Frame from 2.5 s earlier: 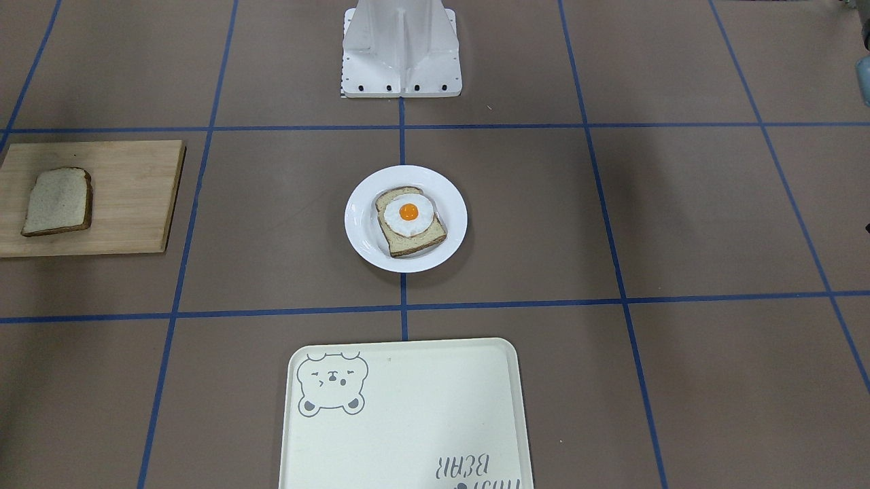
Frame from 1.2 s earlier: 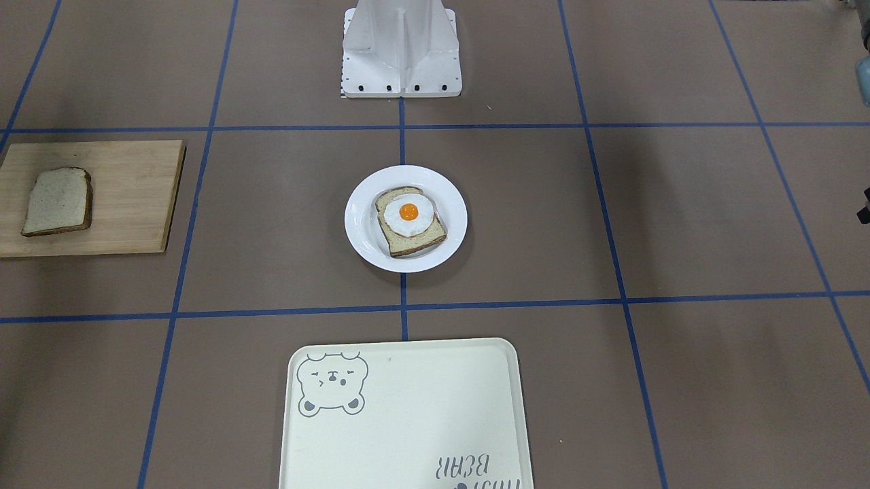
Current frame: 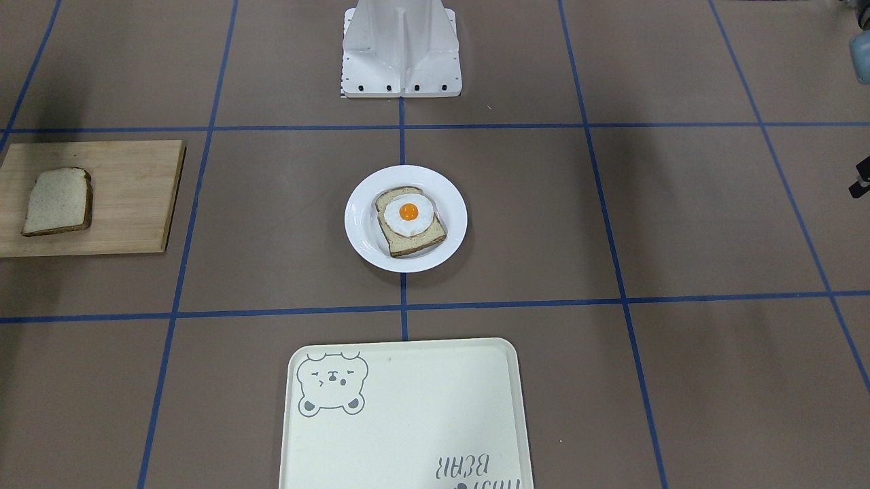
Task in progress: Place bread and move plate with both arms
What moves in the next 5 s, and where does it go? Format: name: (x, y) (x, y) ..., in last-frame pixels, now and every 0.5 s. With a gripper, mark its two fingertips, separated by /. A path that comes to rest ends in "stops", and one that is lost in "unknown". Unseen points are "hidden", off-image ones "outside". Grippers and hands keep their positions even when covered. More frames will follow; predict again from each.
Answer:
plain bread slice: (58, 201) (58, 201) (58, 201) (58, 201) (58, 201) (58, 201) (58, 202) (58, 202) (64, 202) (70, 202) (90, 212)
robot's right gripper: outside (24, 193)/outside (41, 205)/outside (40, 207)/(1, 219) (47, 205)/(9, 217) (48, 205)/(12, 216) (44, 208)/(18, 215) (42, 212)/(23, 217) (40, 215)/(34, 217) (39, 212)/(38, 212) (60, 210)/(59, 210)

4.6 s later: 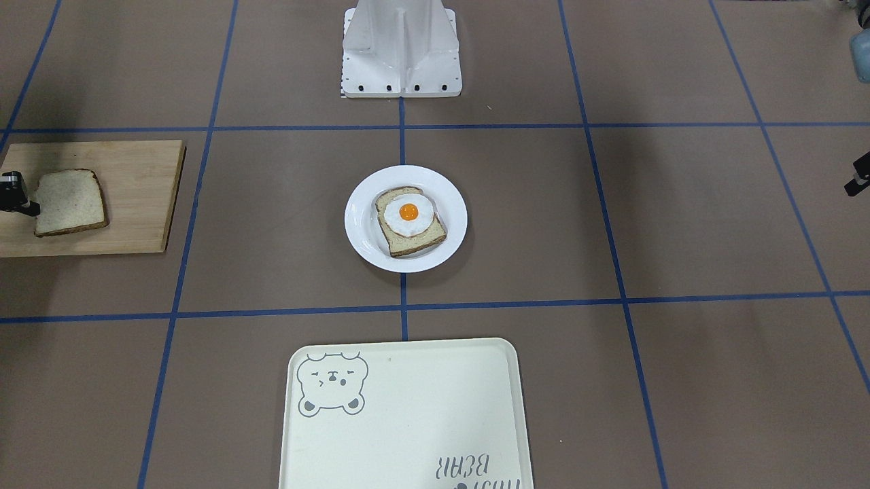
plain bread slice: (71, 202) (93, 213) (175, 208) (258, 201) (319, 195) (380, 189) (416, 189) (423, 196) (423, 202) (421, 205) (416, 207)
robot's right gripper: (39, 211)/(39, 211) (64, 211)/(64, 211) (122, 216)/(121, 216) (250, 193)/(249, 193) (343, 167)/(342, 167) (385, 173)/(384, 173) (396, 181)/(395, 182) (402, 188)/(402, 188) (404, 196)/(404, 196) (401, 199)/(400, 199) (393, 204)/(393, 204)

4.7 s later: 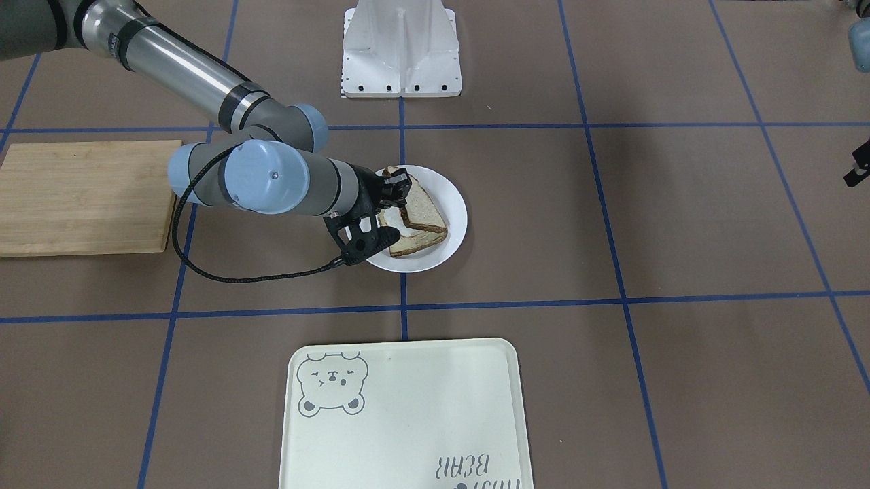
plain bread slice: (420, 205) (413, 208) (407, 210) (400, 213) stops
robot's left gripper: outside/(849, 184) outside/(849, 185) outside/(849, 186) outside/(838, 195) (770, 197)/(734, 191) (649, 193)/(612, 188) (541, 193)/(508, 188) (512, 204)/(486, 200) (492, 207)/(467, 204) (475, 204)/(455, 202) (468, 203)/(451, 202)
robot's right gripper: (399, 200)/(398, 200) (389, 206)/(389, 206) (392, 207)/(382, 213) (378, 220)/(360, 230) (272, 260)/(243, 268) (175, 274)/(125, 283) (69, 278)/(14, 289) (18, 278)/outside (10, 279)/outside (10, 274)/outside (11, 267)/outside

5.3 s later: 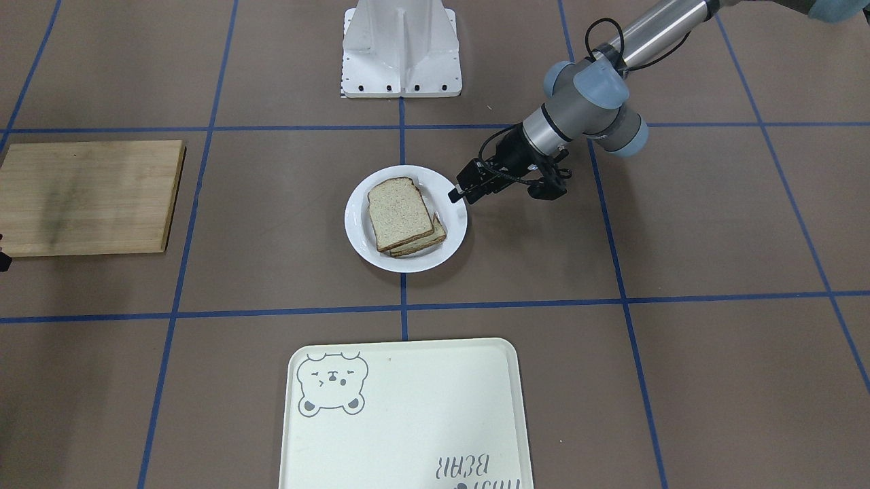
plain bread slice: (400, 213) (400, 213) (400, 213) (400, 213) (394, 215) (389, 216) (393, 252) (408, 328) (412, 369) (414, 401) (414, 422)
round white plate: (406, 219) (406, 219) (406, 219) (406, 219) (402, 219) (398, 220) (402, 253) (417, 325) (421, 364) (422, 394) (423, 414)
bread slice with fried egg: (411, 221) (411, 221) (411, 221) (411, 221) (406, 222) (402, 224) (407, 257) (422, 327) (425, 364) (425, 393) (424, 413)
robot's left gripper: (467, 202)/(451, 200) (466, 207)/(451, 205) (457, 204)/(443, 201) (450, 203)/(437, 200) (443, 201)/(440, 201) (438, 198)/(437, 197) (441, 207)/(440, 207) (449, 272)/(449, 273) (450, 338)/(450, 339) (435, 354)/(435, 355) (435, 355)/(434, 357)

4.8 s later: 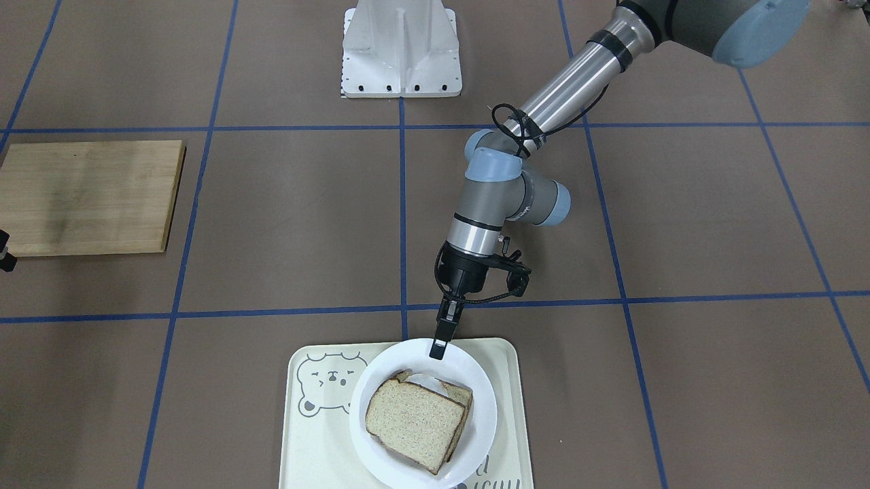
robot's left gripper: (435, 356)/(435, 357) (439, 332)/(435, 340) (477, 262)/(468, 275) (568, 218)/(546, 217) (697, 231)/(653, 229) (840, 235)/(778, 235) outside/(829, 216) outside/(863, 200) outside/(866, 181) outside/(864, 175) outside/(863, 182)
robot's right gripper: (16, 265)/outside (16, 265)/outside (17, 264)/outside (19, 264)/outside (13, 262)/outside (4, 268)/outside outside outside outside outside outside

